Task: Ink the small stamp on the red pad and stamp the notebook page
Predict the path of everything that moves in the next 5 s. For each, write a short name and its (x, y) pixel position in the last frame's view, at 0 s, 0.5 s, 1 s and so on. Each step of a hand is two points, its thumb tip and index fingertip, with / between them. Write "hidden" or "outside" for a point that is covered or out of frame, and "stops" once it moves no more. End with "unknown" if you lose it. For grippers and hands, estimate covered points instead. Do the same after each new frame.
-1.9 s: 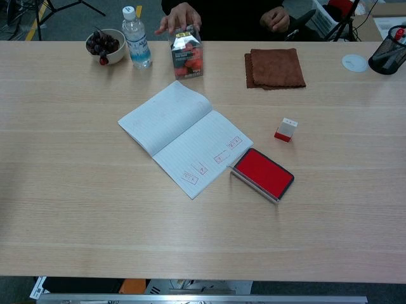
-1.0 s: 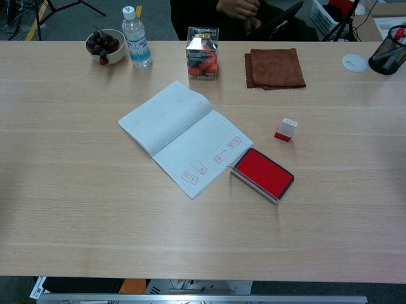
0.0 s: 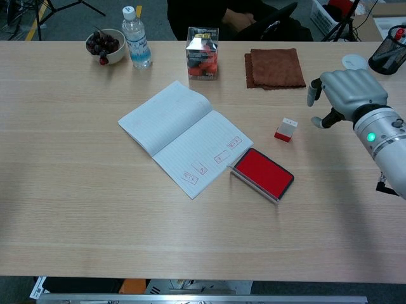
small white and red stamp: (286, 130) (286, 130) (286, 130) (286, 128) (285, 128) (284, 127) (278, 127) (263, 149) (256, 161) (257, 163) (255, 155)
grey robot hand: (313, 119)/(310, 105) (291, 127)/(290, 113) (291, 127)/(289, 115) (289, 126)/(288, 116) (286, 127)/(286, 119) (285, 126)/(286, 119) (279, 127)/(277, 119) (265, 149)/(260, 141) (258, 161)/(253, 154) (259, 163)/(254, 157) (258, 155)/(252, 149)
human hand on the left: (251, 16)/(254, 25) (244, 9)/(246, 16) (233, 1)/(236, 6) outside outside outside outside outside outside outside outside

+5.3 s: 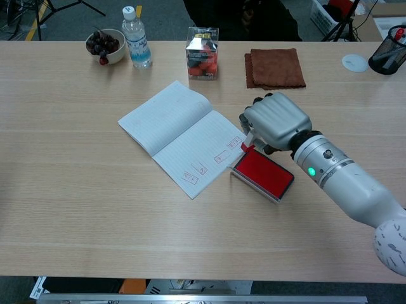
small white and red stamp: (251, 141) (232, 126) (224, 129) (223, 131) (221, 132) (222, 132) (223, 132) (223, 132) (234, 118) (265, 123) (273, 133)
grey robot hand: (255, 141)/(248, 134) (235, 127)/(229, 120) (226, 129)/(221, 123) (224, 130)/(219, 124) (223, 132)/(218, 126) (224, 132)/(219, 126) (225, 132)/(219, 126) (225, 132)/(219, 126) (237, 119)/(231, 112) (268, 124)/(261, 117) (277, 134)/(270, 128)

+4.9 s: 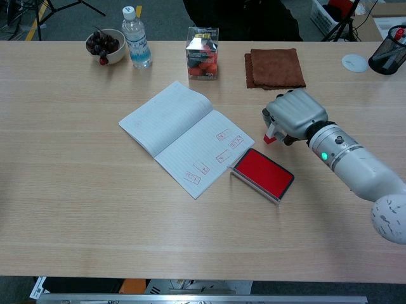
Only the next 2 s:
grey robot hand: (277, 134)/(270, 127) (277, 136)/(270, 130) (277, 138)/(270, 130) (282, 135)/(271, 120) (292, 129)/(277, 105)

